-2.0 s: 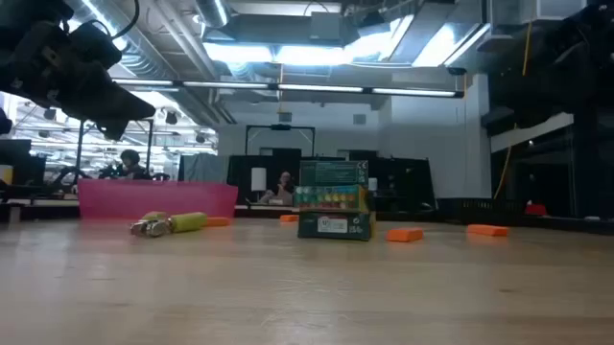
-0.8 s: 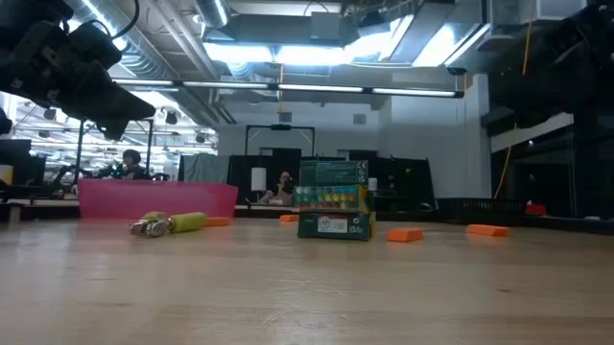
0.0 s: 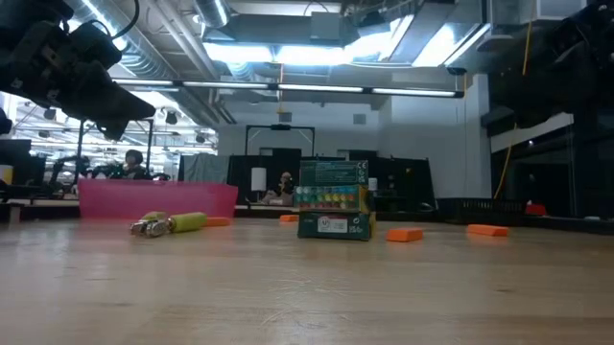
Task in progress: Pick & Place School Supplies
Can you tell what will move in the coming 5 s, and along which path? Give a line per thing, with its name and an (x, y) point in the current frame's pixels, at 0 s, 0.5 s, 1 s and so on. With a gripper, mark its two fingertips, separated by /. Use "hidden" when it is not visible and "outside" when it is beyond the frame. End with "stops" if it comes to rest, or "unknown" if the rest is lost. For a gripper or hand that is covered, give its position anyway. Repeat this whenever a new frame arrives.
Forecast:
robot's left gripper: (155, 115)/(154, 114) (155, 115)/(154, 114) (156, 117)/(155, 116) (166, 90)/(166, 89) (165, 2)/(165, 1) outside outside (267, 47)/(272, 43) (283, 90)/(290, 78) (268, 131)/(281, 114) (284, 165)/(303, 139)
robot's right gripper: (505, 82)/(491, 92) (490, 84)/(482, 94) (487, 68)/(488, 88) outside/(481, 6) outside outside outside outside outside/(451, 22) (410, 48)/(423, 68) (379, 80)/(394, 99)

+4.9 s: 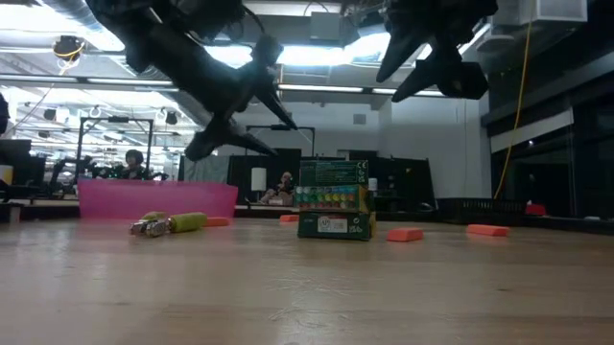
yellow and green Crayola crayon box: (334, 173) (334, 173) (334, 173) (334, 173) (334, 173) (332, 173) (338, 173) (347, 173) stops
robot's left gripper: (279, 157)/(297, 132) (298, 173)/(315, 148) (295, 167)/(312, 142) (281, 181)/(301, 158) (278, 184)/(286, 176) (289, 173)/(289, 173) (325, 186)/(325, 185) (307, 177)/(309, 175) (286, 135)/(296, 125) (295, 115)/(308, 96) (295, 115)/(308, 96)
robot's right gripper: (379, 78)/(393, 97) (390, 117)/(407, 127) (377, 163)/(394, 169) (385, 161)/(402, 169) (389, 159)/(407, 168) (367, 173)/(387, 185) (353, 165)/(375, 180) (351, 137)/(373, 155) (411, 112)/(432, 126) (414, 156)/(432, 177) (408, 168)/(425, 188)

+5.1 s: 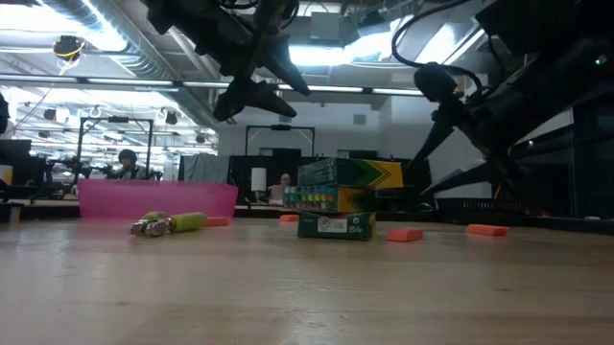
yellow and green Crayola crayon box: (350, 173) (350, 173) (346, 172) (322, 161) (332, 114) (306, 64) (302, 45) (286, 23) (273, 5) (278, 8) (275, 32)
crayon box with colorful crayon print: (330, 198) (330, 198) (328, 198) (317, 196) (289, 206) stops
robot's left gripper: (295, 115)/(308, 96) (295, 115)/(307, 96) (295, 115)/(307, 97) (295, 101)/(306, 83) (267, 72)/(269, 50) (271, 48)/(265, 24) (272, 22)/outside outside outside outside outside
robot's right gripper: (404, 169)/(421, 190) (395, 166)/(409, 183) (399, 171)/(400, 172) (371, 131)/(371, 132) (328, 46)/(328, 46) outside outside outside outside outside outside

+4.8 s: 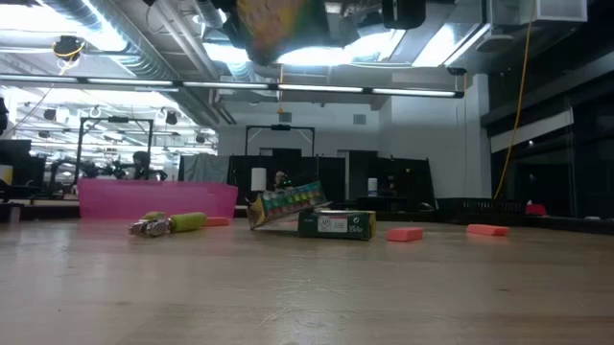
yellow and green Crayola crayon box: (280, 10) (268, 66) (256, 122) (218, 144) (173, 158) (139, 169) (146, 178) (147, 185) stops
robot's left gripper: outside outside (255, 101)/(255, 101) (196, 124)/(196, 124) (153, 139)/(153, 139) (140, 143)/(140, 143) (149, 154)/(149, 154) (143, 163)/(143, 163) (138, 162)/(140, 162) (132, 149)/(143, 145) (165, 115)/(173, 109)

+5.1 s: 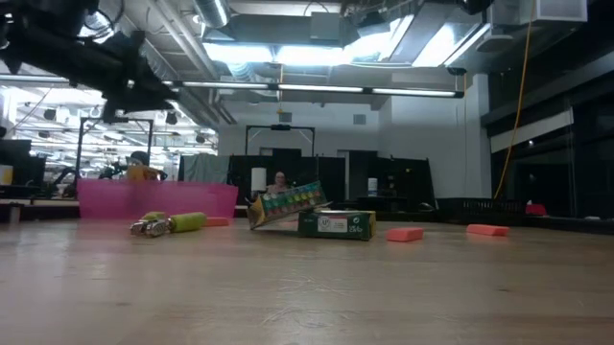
crayon box with colorful crayon print: (289, 206) (289, 206) (289, 206) (289, 206) (289, 206) (289, 206) hidden hidden hidden hidden (270, 65)
robot's left gripper: (178, 106)/(182, 98) (175, 101)/(175, 89) (206, 96)/(205, 92) (254, 117)/(256, 119) (271, 157)/(280, 167) (286, 177)/(293, 189) (302, 203)/(308, 214) (291, 215)/(296, 224) (280, 211)/(280, 211) (280, 94)/(280, 94) (248, 27)/(248, 27)
robot's right gripper: outside (372, 16)/(389, 47) (368, 15)/(384, 47) (396, 5)/(411, 41) outside outside outside outside outside outside outside

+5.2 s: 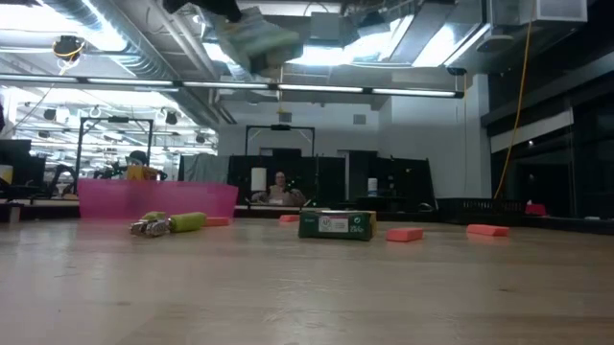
crayon box with colorful crayon print: (259, 44) (232, 89) (196, 113) (171, 144) (171, 158) (190, 161) (208, 164) (218, 166) (218, 166) (223, 179) (223, 180)
robot's left gripper: (239, 20)/(239, 20) (218, 64)/(218, 64) (202, 86)/(202, 86) (181, 118)/(181, 118) (196, 136)/(195, 136) (207, 139)/(207, 139) (213, 142)/(213, 142) (226, 139)/(226, 139) (225, 140)/(225, 140) (248, 162)/(248, 162) (243, 161)/(244, 161)

